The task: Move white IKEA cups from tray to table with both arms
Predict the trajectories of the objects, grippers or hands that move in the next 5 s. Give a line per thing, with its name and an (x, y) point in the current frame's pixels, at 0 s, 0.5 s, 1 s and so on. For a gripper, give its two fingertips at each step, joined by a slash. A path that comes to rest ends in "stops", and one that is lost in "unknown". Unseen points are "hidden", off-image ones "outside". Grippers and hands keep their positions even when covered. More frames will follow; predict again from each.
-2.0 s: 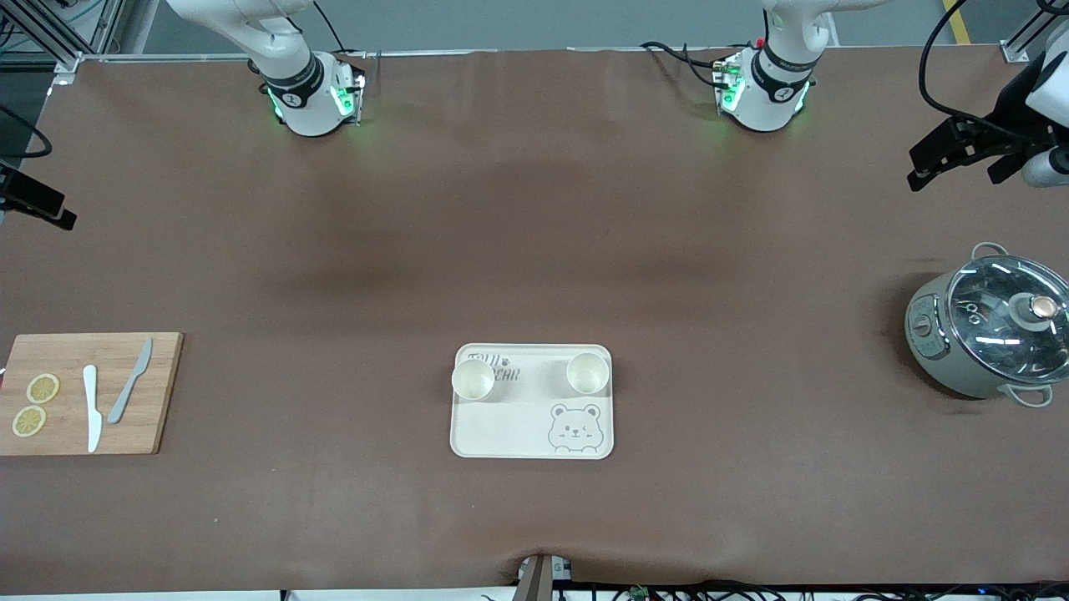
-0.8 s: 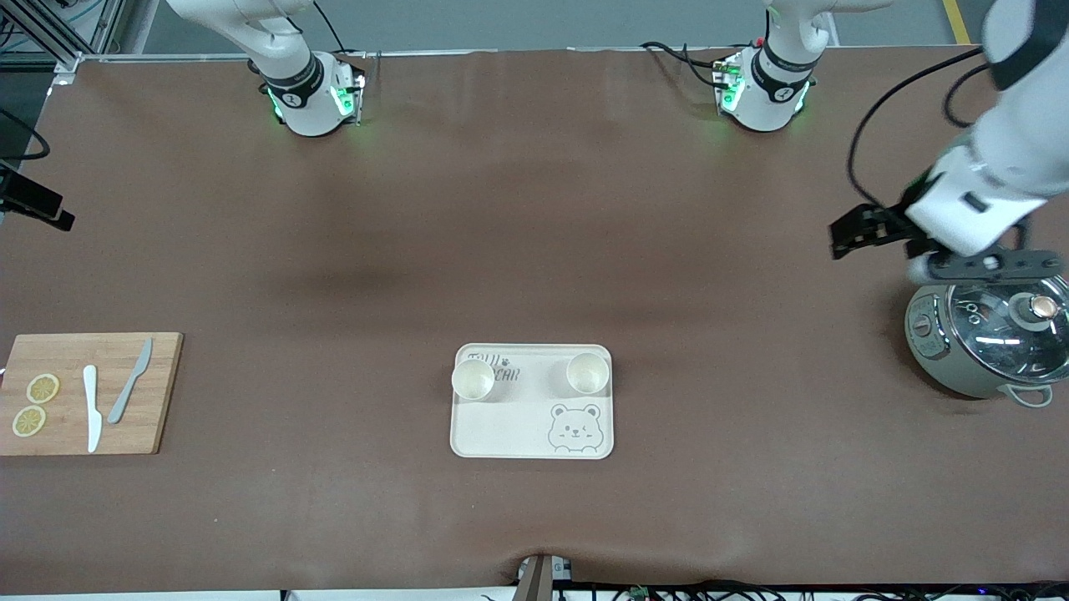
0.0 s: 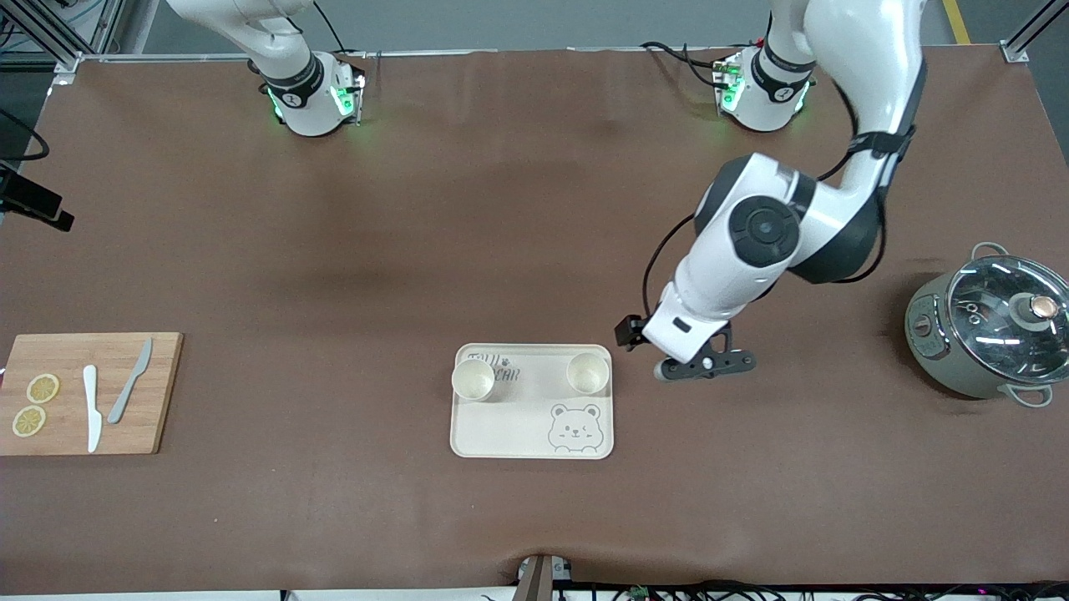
white cup: (586, 372) (586, 372) (586, 372) (586, 372) (607, 375) (667, 383) (739, 374) (781, 350) (782, 334) (783, 319) (785, 319)
robot's left gripper: (630, 345)/(683, 340) (598, 379)/(645, 371) (590, 378)/(633, 372) (595, 373)/(613, 370) (600, 375)/(601, 374) (654, 389)/(656, 389) (770, 376)/(772, 376) (798, 333)/(800, 333) (800, 318)/(801, 317) (796, 316)/(799, 316) (796, 331)/(826, 325)
robot's right gripper: outside/(69, 224) outside/(68, 224) outside/(68, 224) outside/(70, 226) outside/(68, 226) (1, 219)/(72, 226) (13, 229)/(82, 236) (51, 267)/(116, 275) (64, 308)/(126, 317) (134, 330)/(185, 338) (259, 355)/(304, 375)

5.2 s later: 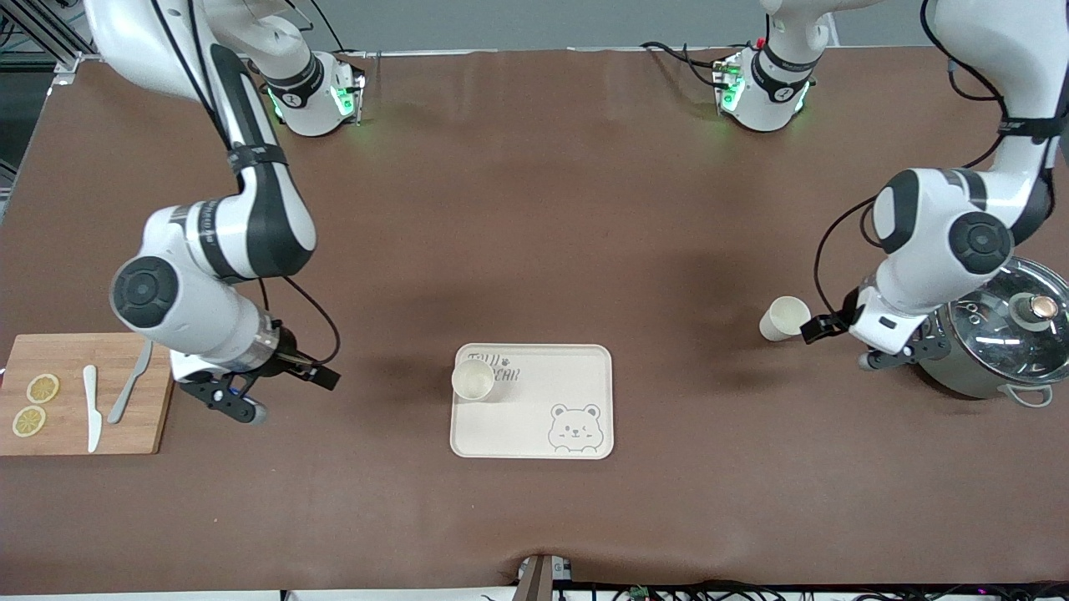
white cup: (473, 379) (473, 379) (473, 379) (473, 375) (438, 365) (312, 346) (236, 323) stops
robot's left gripper: (810, 340)/(854, 329) (878, 336)/(935, 324) (901, 294)/(966, 283) (896, 261)/(966, 252) (883, 239)/(953, 233) (887, 212)/(958, 205) (887, 204)/(959, 200) stops
robot's right gripper: (291, 359)/(334, 381) (380, 365)/(420, 391) (431, 362)/(463, 383) (464, 357)/(475, 364) (443, 355)/(445, 356) (276, 334)/(278, 336) (209, 316)/(210, 316) (219, 312)/(224, 313) (189, 314)/(226, 321) (92, 339)/(146, 346) (52, 277)/(111, 284)

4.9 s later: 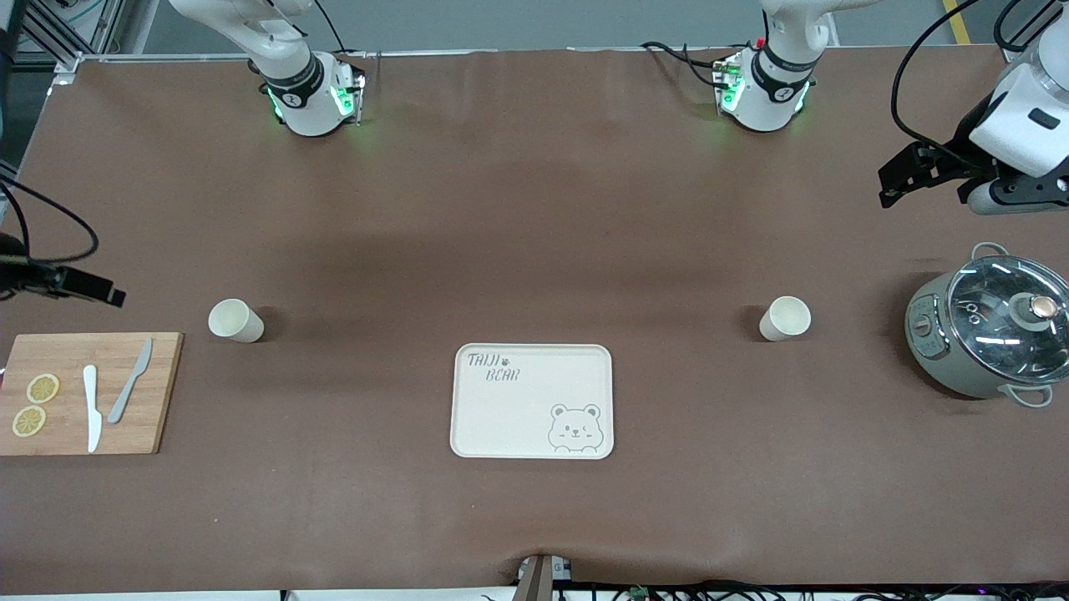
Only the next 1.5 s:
robot's right gripper: (62, 292)/(120, 299) outside/(56, 215) (6, 198)/(72, 206) (24, 189)/(99, 201)

